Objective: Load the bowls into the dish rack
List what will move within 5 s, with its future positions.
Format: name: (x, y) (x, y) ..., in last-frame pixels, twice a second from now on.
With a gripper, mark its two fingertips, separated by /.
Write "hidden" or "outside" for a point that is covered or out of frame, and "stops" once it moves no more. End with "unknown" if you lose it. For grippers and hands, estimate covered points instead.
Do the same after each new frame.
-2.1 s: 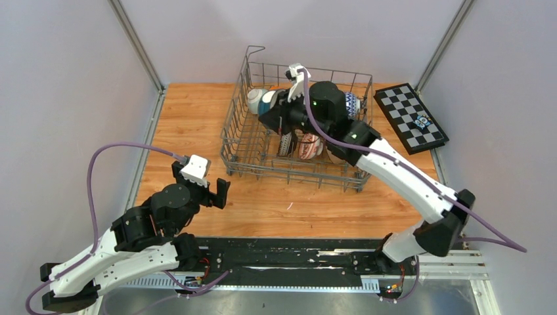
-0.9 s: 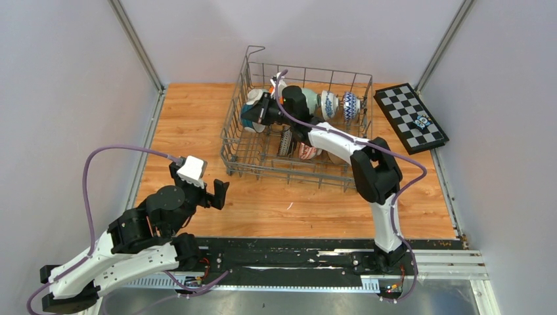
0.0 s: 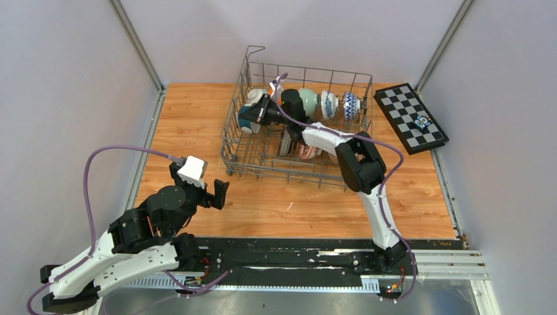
robot's right gripper: (241, 115)/(241, 116) (244, 120)/(244, 120) (248, 123)/(248, 123) (251, 124)/(253, 125) (256, 123)/(259, 124) (261, 121)/(265, 122) (258, 111)/(264, 112) (246, 108)/(254, 110) (241, 105)/(249, 108) (241, 110)/(242, 111) (241, 117)/(241, 117)

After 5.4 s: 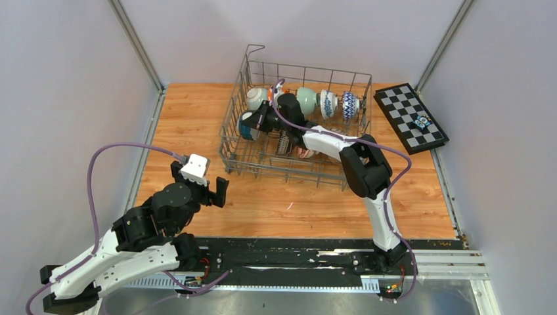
robot's right gripper: (244, 123)/(244, 123) (249, 127)/(249, 127) (253, 127)/(254, 128) (258, 126)/(261, 127) (272, 122)/(275, 123) (270, 121)/(276, 123) (252, 111)/(260, 112) (247, 114)/(254, 116) (247, 120)/(248, 120) stops

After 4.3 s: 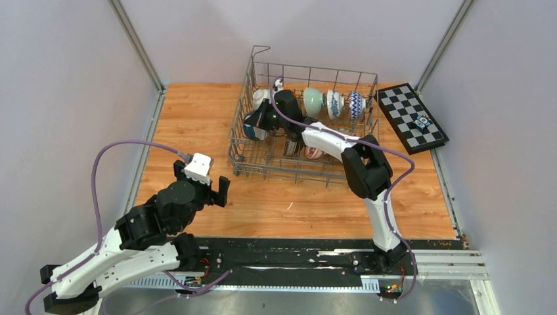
teal and white bowl: (255, 126) (254, 126) (254, 128) (256, 131) (257, 132) (259, 133) (261, 133) stops
robot's left gripper: (201, 169)/(229, 180) (200, 169)/(229, 179) (201, 169)/(229, 179) (201, 169)/(230, 180) (201, 169)/(230, 180) (201, 169)/(229, 179) (203, 166)/(232, 176) (218, 119)/(247, 123) (233, 120)/(249, 121) (246, 121)/(246, 121) (246, 121)/(246, 121)
robot's right gripper: (247, 121)/(247, 122) (245, 120)/(245, 121) (247, 123)/(247, 123) (250, 125)/(251, 125) (253, 127)/(254, 127) (256, 129)/(257, 129) (258, 129)/(258, 129) (259, 129)/(259, 129) (260, 130)/(260, 130) (265, 131)/(265, 131) (273, 130)/(273, 130)

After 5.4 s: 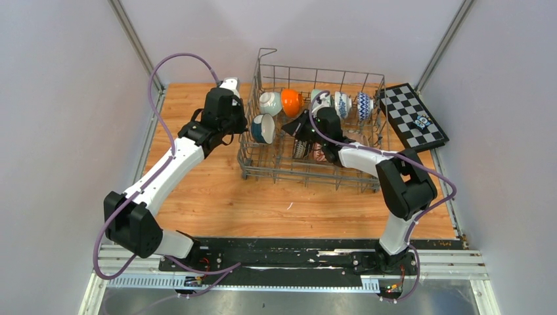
teal and white bowl: (263, 129) (262, 129) (262, 130) (256, 131) (251, 129) (250, 129) (252, 129) (246, 132) stops
grey wire dish rack: (312, 125) (312, 126) (311, 126) (305, 129) (299, 131) stops
robot's left gripper: (245, 120)/(245, 120) (245, 120)/(245, 120) (242, 121)/(243, 121) (231, 128)/(232, 128) (225, 132)/(225, 132) stops
robot's right gripper: (283, 127)/(283, 127) (276, 114)/(281, 117) (256, 115)/(263, 118) (247, 120)/(248, 121) (244, 122)/(244, 122) (254, 123)/(254, 123) (259, 123)/(259, 123) (264, 124)/(264, 124) (272, 126)/(272, 126) (254, 116)/(261, 117) (232, 131)/(240, 132)

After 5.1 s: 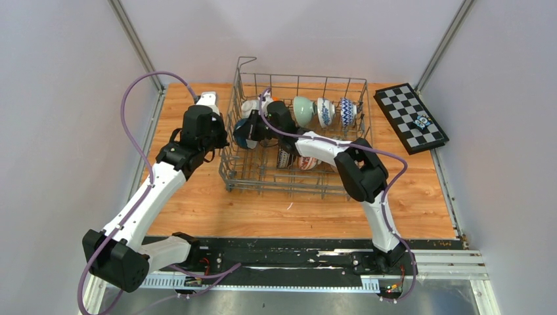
teal and white bowl: (245, 133) (247, 137) (250, 139) (247, 147) (238, 156) (241, 163) (243, 165) (245, 166) (247, 164) (247, 160) (245, 158)
grey wire dish rack: (298, 132) (297, 133) (295, 134) (295, 135) (293, 138) (293, 140) (294, 142) stops
robot's right gripper: (234, 134)/(235, 134) (239, 133)/(239, 133) (247, 133)/(247, 134) (238, 143)/(238, 143) (228, 153)/(229, 153) (231, 162)/(231, 162) (235, 168)/(235, 168) (244, 173)/(244, 173) (247, 173)/(247, 173) (256, 182)/(256, 182) (259, 185)/(260, 185)

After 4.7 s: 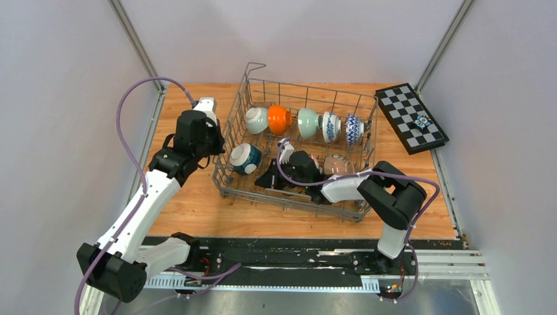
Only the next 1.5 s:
robot's left gripper: (222, 139)/(222, 139) (222, 139)/(222, 139) (207, 134)/(227, 133) (201, 155)/(227, 160)
robot's right gripper: (256, 182)/(256, 182) (260, 176)/(261, 176) (271, 156)/(283, 151) (335, 173)/(359, 164)

